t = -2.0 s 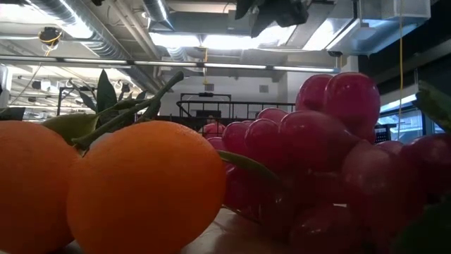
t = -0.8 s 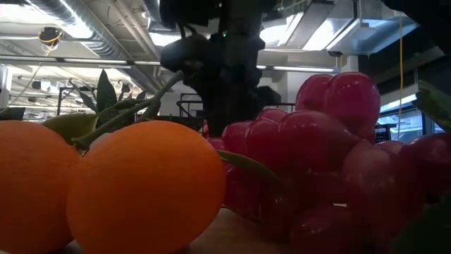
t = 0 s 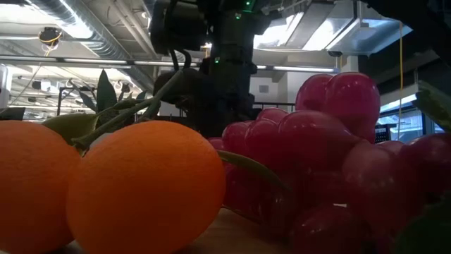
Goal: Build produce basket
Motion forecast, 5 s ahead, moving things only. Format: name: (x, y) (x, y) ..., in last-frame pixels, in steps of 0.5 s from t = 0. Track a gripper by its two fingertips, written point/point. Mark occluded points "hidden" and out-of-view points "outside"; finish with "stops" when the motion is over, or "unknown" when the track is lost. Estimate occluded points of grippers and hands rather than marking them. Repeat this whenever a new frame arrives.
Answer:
purple sweet potato: hidden (210, 80) (227, 67) (240, 79) (249, 108) hidden hidden hidden hidden hidden hidden
robot's left gripper: outside outside outside outside outside (110, 2)/outside (110, 2)/outside (110, 3)/outside (108, 3)/outside stops
robot's right gripper: (215, 171)/(223, 171) (192, 100)/(199, 104) (217, 65)/(222, 67) (233, 83)/(236, 83) (258, 127)/(260, 126) (259, 141)/(261, 140) (256, 142)/(260, 139) (253, 118)/(258, 117) (278, 60)/(288, 64) (329, 68)/(341, 70) (403, 115)/(417, 109)

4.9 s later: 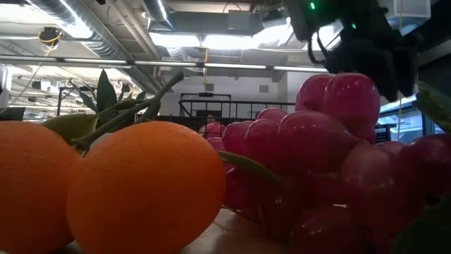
dark green cucumber: hidden hidden hidden hidden hidden (321, 83) (282, 71) (259, 93) (256, 118) (256, 123) hidden
robot's right gripper: (396, 102)/(410, 97) (422, 155)/(437, 148) (415, 177)/(430, 173) (392, 171)/(395, 171) (365, 128)/(367, 128) (343, 97)/(345, 97) (270, 54)/(272, 55) (263, 104)/(265, 104) (266, 130)/(268, 130) stops

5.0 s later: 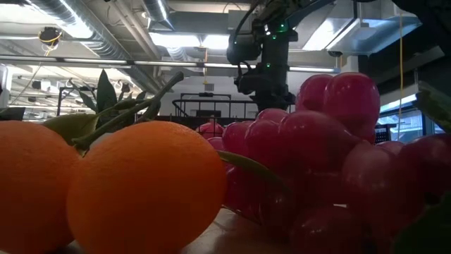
robot's left gripper: outside outside (114, 1)/outside (149, 1)/outside (166, 17)/(168, 14) (168, 18)/(170, 16) stops
robot's right gripper: (265, 130)/(271, 130) (268, 89)/(274, 91) (310, 92)/(317, 91) (318, 96)/(325, 95) (320, 93)/(326, 92) (320, 83)/(327, 84) (316, 81)/(324, 83) (315, 81)/(324, 83) (317, 83)/(327, 84) (317, 84)/(332, 83) (329, 99)/(339, 96)

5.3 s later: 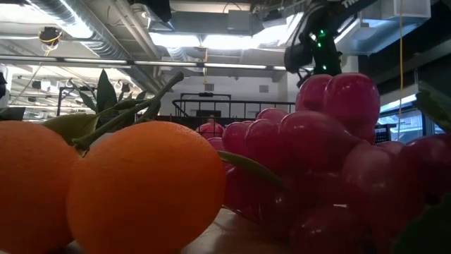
robot's right gripper: (337, 119)/(344, 113) (341, 138)/(350, 133) (340, 143)/(349, 137) (341, 143)/(351, 140) (340, 143)/(350, 141) (346, 147)/(356, 144) (350, 156)/(359, 153) (344, 156)/(354, 153) (342, 147)/(349, 145) (328, 102)/(334, 102) (292, 57)/(298, 63)

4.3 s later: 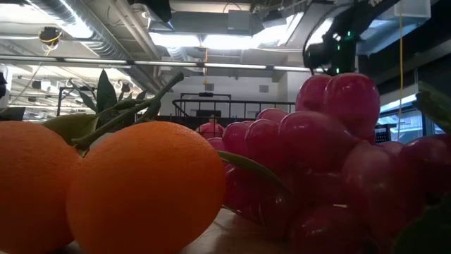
robot's left gripper: (169, 20)/(171, 18) (169, 20)/(171, 17) (171, 21)/(173, 19) (171, 21)/(173, 19) (171, 21)/(173, 19) (160, 28)/(162, 26) (123, 40)/(129, 39) (111, 44)/(119, 43) (115, 84)/(123, 83) (127, 87)/(134, 86) (127, 87)/(134, 86)
robot's right gripper: (335, 121)/(341, 121) (306, 68)/(312, 71) (277, 78)/(282, 83) (272, 124)/(275, 125) (274, 134)/(277, 131) (267, 113)/(271, 113) (263, 86)/(266, 89) (268, 58)/(271, 63) (281, 26)/(283, 33) (307, 9)/(307, 23) (334, 26)/(345, 38)

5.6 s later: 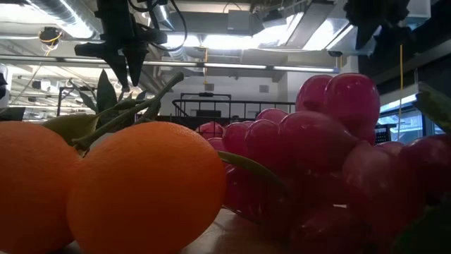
orange carrot: hidden hidden hidden hidden hidden hidden hidden hidden hidden (312, 71) (276, 54)
robot's right gripper: (357, 51)/(371, 64) (357, 91)/(378, 92) (344, 125)/(363, 122) (353, 149)/(372, 142) (356, 164)/(374, 156) (357, 163)/(368, 158) (360, 161)/(363, 160) (358, 152)/(361, 151) (350, 119)/(353, 119) (315, 66)/(317, 67) (273, 62)/(275, 64)

